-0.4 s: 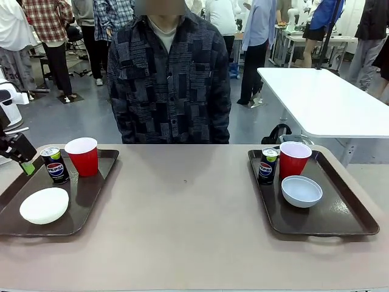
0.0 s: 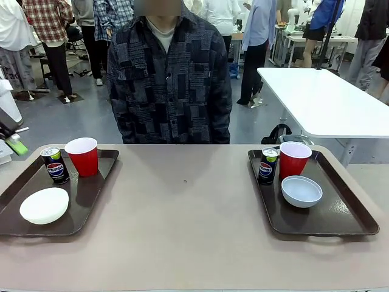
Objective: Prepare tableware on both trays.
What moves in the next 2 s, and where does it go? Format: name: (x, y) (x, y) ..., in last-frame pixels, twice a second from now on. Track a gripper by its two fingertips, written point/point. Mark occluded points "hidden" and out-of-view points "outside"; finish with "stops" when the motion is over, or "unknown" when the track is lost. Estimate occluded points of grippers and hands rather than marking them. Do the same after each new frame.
robot's left gripper: (24, 157)/outside outside outside outside outside

